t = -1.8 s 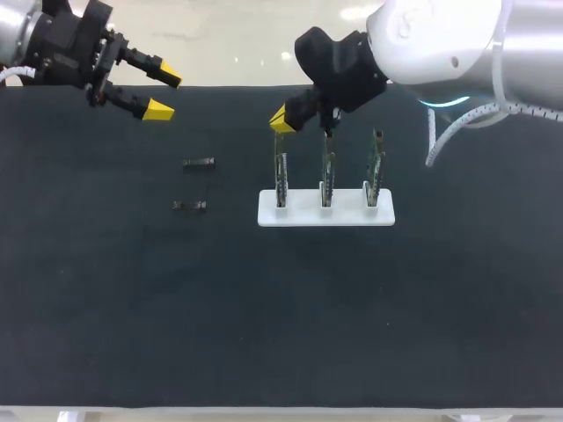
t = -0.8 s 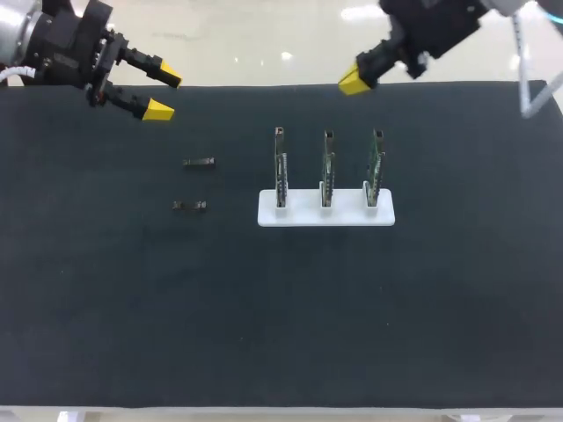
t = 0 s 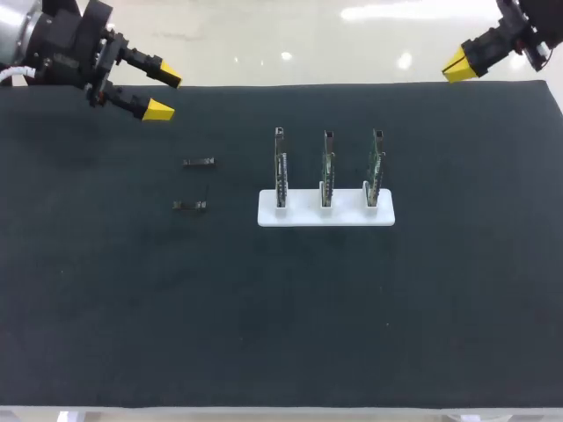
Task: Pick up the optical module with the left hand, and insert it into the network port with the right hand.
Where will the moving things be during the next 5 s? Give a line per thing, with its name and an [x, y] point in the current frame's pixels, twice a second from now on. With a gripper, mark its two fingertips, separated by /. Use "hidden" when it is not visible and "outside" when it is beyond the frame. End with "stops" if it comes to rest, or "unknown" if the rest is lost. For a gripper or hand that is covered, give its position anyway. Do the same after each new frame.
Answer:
robot's left gripper: [181, 79]/[170, 118] [181, 79]/[170, 118] [181, 79]/[170, 118] [172, 91]/[161, 130] [165, 116]/[152, 154] [171, 137]/[159, 178] [172, 139]/[161, 179] [173, 149]/[162, 186] [177, 161]/[164, 196] [183, 158]/[171, 194] [181, 172]/[170, 208]
robot's right gripper: [446, 77]/[446, 77] [442, 77]/[439, 70] [449, 90]/[432, 56] stops

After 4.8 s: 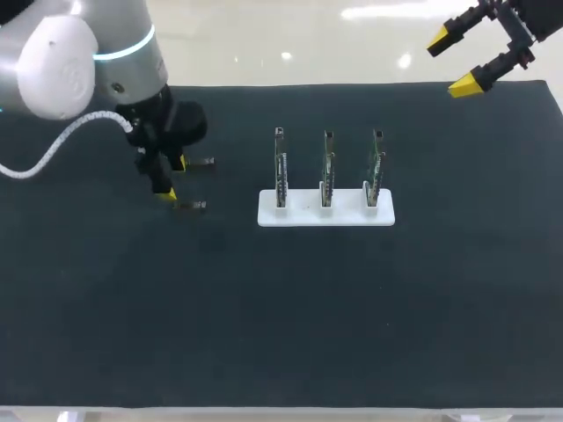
small metallic optical module: [189, 206] [189, 206] [189, 206] [189, 206] [190, 204] [190, 180] [183, 154] [175, 142] [179, 135] [216, 117] [249, 101]
robot's left gripper: [180, 166]/[169, 201] [183, 179]/[172, 216] [182, 183]/[172, 220] [183, 185]/[173, 222] [180, 198]/[176, 213] [184, 176]/[181, 191] [174, 151]/[167, 167] [170, 142]/[162, 157] [178, 131]/[170, 146] [220, 111]/[214, 127] [254, 100]/[252, 117]

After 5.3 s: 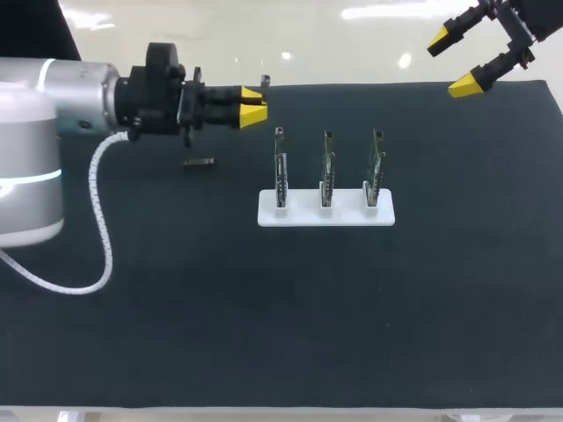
small metallic optical module: [265, 95] [286, 91] [300, 87] stops
robot's left gripper: [267, 98]/[266, 116] [290, 91]/[290, 110] [303, 89]/[303, 107] stops
robot's right gripper: [450, 92]/[431, 54] [450, 92]/[431, 54] [450, 92]/[431, 54] [450, 92]/[431, 54] [418, 74]/[403, 38] [335, 70]/[333, 35] [314, 89]/[317, 48] [308, 95]/[312, 52] [302, 85]/[304, 61] [298, 89]/[301, 68] [301, 87]/[303, 71]

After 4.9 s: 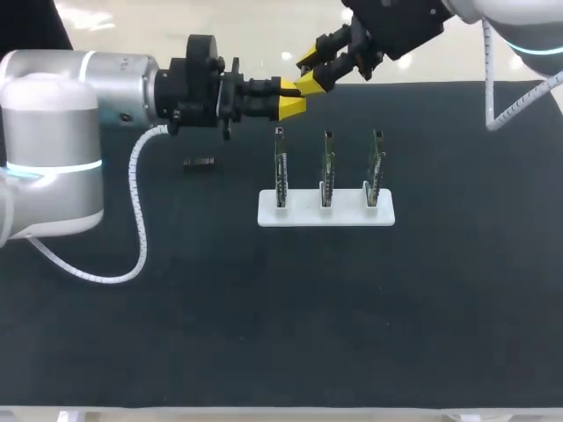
small metallic optical module: [304, 86] [304, 86] [303, 88] [303, 87] [302, 84] [300, 79] [299, 76] [306, 84] [317, 98] [319, 103] [324, 111]
robot's left gripper: [306, 89]/[305, 107] [306, 89]/[305, 108] [305, 83]/[304, 113] [300, 77]/[299, 119] [246, 64]/[240, 106] [224, 50]/[210, 90] [223, 49]/[204, 85] stops
robot's right gripper: [301, 87]/[303, 71] [301, 81]/[302, 75] [300, 83]/[301, 76] [301, 82]/[302, 75] [301, 79]/[302, 72] [300, 73]/[300, 66] [296, 70]/[297, 64] [304, 81]/[304, 75] [315, 93]/[314, 87] [317, 99]/[316, 93] [322, 107]/[322, 101]

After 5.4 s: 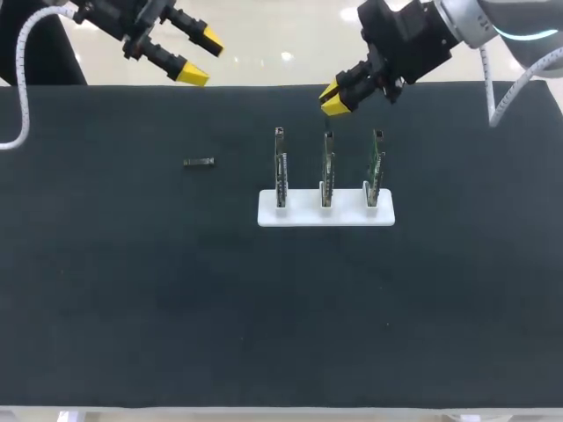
small metallic optical module: [327, 113] [329, 116] [330, 117] [331, 118] [329, 120] [330, 122] [329, 126] [329, 129] [329, 134] [329, 137] [329, 141]
robot's right gripper: [326, 110]/[325, 104] [328, 113]/[327, 107] [328, 114]/[327, 108] [330, 114]/[329, 108] [328, 116]/[327, 110] [328, 118]/[328, 112] [328, 120]/[328, 114] [326, 131]/[324, 105] [327, 126]/[326, 124] [328, 130]/[328, 129] [331, 130]/[331, 130]

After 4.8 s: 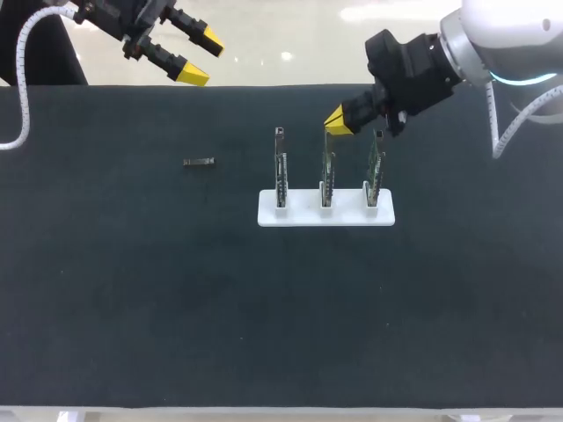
robot's left gripper: [223, 48]/[204, 84] [223, 48]/[204, 84] [223, 48]/[204, 84] [223, 48]/[204, 84] [223, 48]/[204, 84] [223, 48]/[204, 84] [223, 48]/[204, 84] [223, 48]/[204, 84] [207, 57]/[196, 89] [198, 78]/[196, 112] [182, 98]/[176, 132]
robot's right gripper: [330, 130]/[330, 129] [329, 131]/[329, 130] [331, 132]/[331, 131] [331, 126]/[331, 125] [359, 105]/[359, 105] [423, 102]/[423, 102] [441, 92]/[440, 91] [445, 104]/[435, 78] [448, 111]/[433, 72] stops

